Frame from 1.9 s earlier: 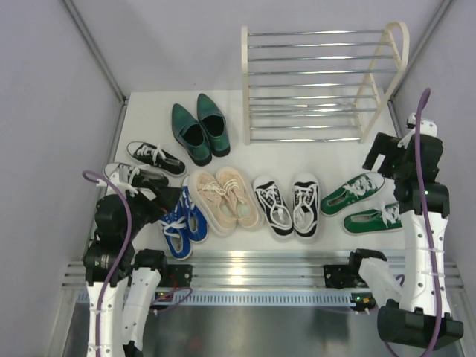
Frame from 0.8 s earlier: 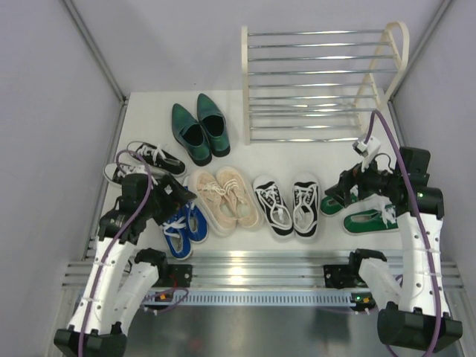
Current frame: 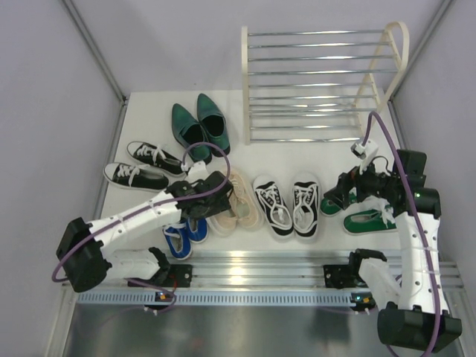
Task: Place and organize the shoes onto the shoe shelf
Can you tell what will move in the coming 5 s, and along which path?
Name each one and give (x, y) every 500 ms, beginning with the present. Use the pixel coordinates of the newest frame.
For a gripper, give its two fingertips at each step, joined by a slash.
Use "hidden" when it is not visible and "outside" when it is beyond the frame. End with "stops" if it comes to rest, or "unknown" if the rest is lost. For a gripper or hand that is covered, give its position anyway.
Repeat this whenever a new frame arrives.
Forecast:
beige lace sneaker: (212, 202) (215, 201) (228, 190) (247, 181) (259, 180) (266, 181) (275, 182) (285, 181) (287, 163) (277, 141) (273, 137)
robot's left gripper: (204, 212)/(224, 205) (209, 208)/(211, 208) (214, 200)/(214, 200) (237, 189)/(237, 189) (249, 189)/(249, 189) (250, 187)/(250, 187) (251, 183)/(251, 183) (228, 181)/(244, 176) (214, 185)/(230, 179) (205, 187)/(221, 180) (200, 189)/(217, 182)
robot's right gripper: (325, 193)/(343, 178) (323, 197)/(339, 179) (312, 224)/(311, 195) (283, 227)/(270, 194) (272, 219)/(261, 192) (269, 217)/(262, 201) (260, 212)/(260, 212) (277, 205)/(277, 205) (282, 187)/(282, 186) (276, 170)/(276, 170) (273, 165)/(273, 165)

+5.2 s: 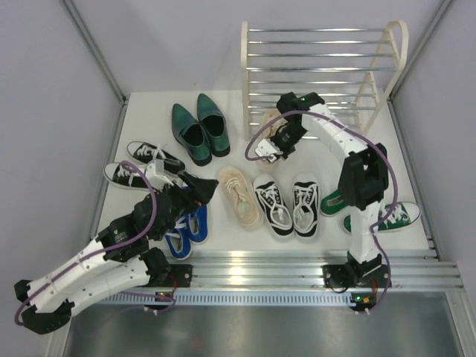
beige lace sneaker: (271, 135) (270, 128) (269, 126) stops
robot's left gripper: (199, 189)/(216, 181) (197, 189)/(215, 180) (199, 190)/(217, 181) (200, 190)/(218, 182) (201, 191)/(218, 182) (201, 191)/(218, 182) (203, 191)/(220, 182) (204, 192)/(221, 182) (206, 193)/(224, 184) stops
robot's right gripper: (271, 162)/(271, 161) (271, 152)/(271, 152) (267, 147)/(265, 145) (272, 150)/(264, 137) (270, 139)/(274, 123) (262, 152)/(283, 148) (262, 138)/(280, 137) (264, 129)/(278, 129) (267, 128)/(278, 127) (272, 131)/(277, 131) (277, 127)/(277, 127)

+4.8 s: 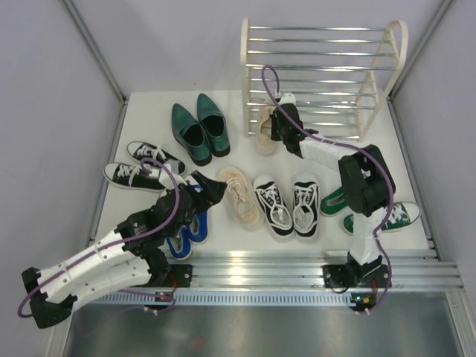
beige lace sneaker: (267, 126) (266, 124) (266, 123) (266, 123) (266, 123) (266, 123) (266, 121) (266, 116) stops
robot's left gripper: (207, 193)/(225, 184) (208, 193)/(226, 184) (209, 192)/(227, 183) (209, 190)/(226, 181) (209, 191)/(226, 183) (209, 192)/(226, 183) (210, 191)/(228, 183) (211, 192)/(228, 183) (212, 193)/(229, 184) (219, 200)/(237, 190) (223, 204)/(240, 195)
robot's right gripper: (275, 129)/(276, 129) (277, 126)/(277, 126) (272, 122)/(277, 121) (266, 121)/(277, 115) (272, 147)/(273, 136) (271, 145)/(271, 134) (269, 138)/(270, 136) (265, 128)/(265, 127) (267, 132)/(267, 129) (269, 129)/(274, 113) (284, 175)/(288, 158)

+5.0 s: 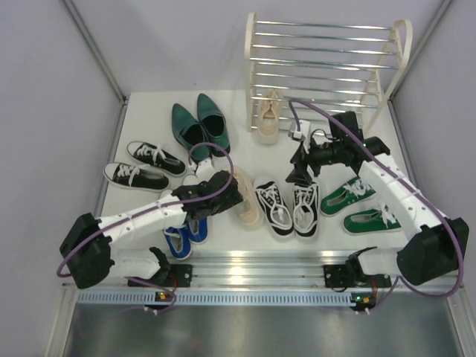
beige lace sneaker: (240, 197) (243, 196) (254, 178) (261, 172) (268, 168) (290, 149) (303, 142) (301, 142) (300, 134) (298, 126) (297, 121)
robot's left gripper: (223, 204)/(239, 196) (233, 199)/(233, 199) (247, 178)/(247, 178) (255, 174)/(255, 174) (256, 173)/(257, 173) (242, 169)/(257, 163) (216, 177)/(232, 170) (211, 180)/(228, 172) (213, 183)/(231, 175) (214, 185)/(232, 178) (215, 186)/(233, 179)
robot's right gripper: (287, 179)/(291, 162) (292, 181)/(297, 166) (264, 183)/(275, 174) (269, 174)/(276, 169) (275, 169)/(275, 169) (301, 146)/(302, 145) (314, 140)/(315, 140) (311, 137)/(312, 137) (307, 125)/(308, 125) (306, 118)/(306, 118) (304, 117)/(305, 117)

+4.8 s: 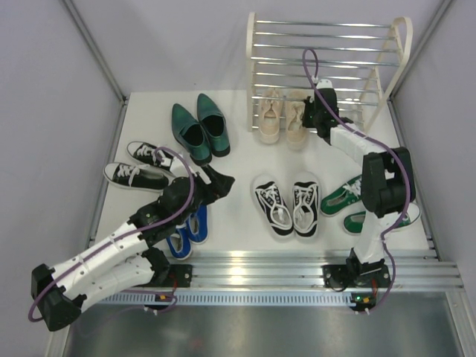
robot's right gripper: (305, 117)/(306, 117) (300, 116)/(307, 116) (291, 117)/(308, 111) (298, 150)/(313, 145) (294, 146)/(307, 147) (298, 141)/(302, 142) (300, 140)/(300, 140) (300, 131)/(300, 131) (300, 132)/(301, 132) (300, 129)/(301, 129) (298, 128)/(302, 127)

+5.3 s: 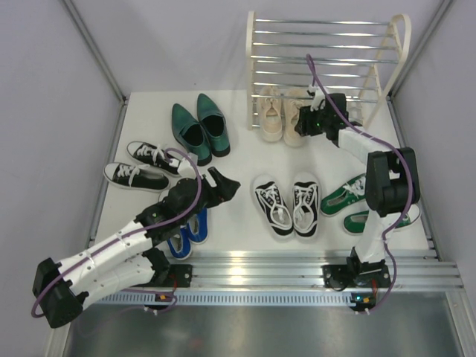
blue sneaker with white laces: (194, 209) (194, 209) (194, 209) (206, 203) (230, 192) (256, 179) (270, 168) (271, 163) (272, 159) (278, 170) (281, 179)
robot's left gripper: (220, 189)/(238, 183) (210, 185)/(230, 177) (179, 197)/(195, 186) (186, 209)/(193, 205) (213, 195)/(213, 195) (255, 171)/(255, 171) (267, 168)/(267, 168) (270, 160)/(270, 160) (260, 157)/(268, 156) (228, 161)/(247, 159) (249, 162)/(262, 165)
robot's right gripper: (295, 129)/(305, 126) (302, 127)/(317, 118) (309, 171)/(318, 158) (309, 177)/(318, 164) (302, 188)/(307, 167) (276, 172)/(286, 163) (268, 158)/(279, 161) (267, 147)/(273, 154) (268, 143)/(268, 144) (277, 156)/(278, 155) (276, 169)/(277, 167)

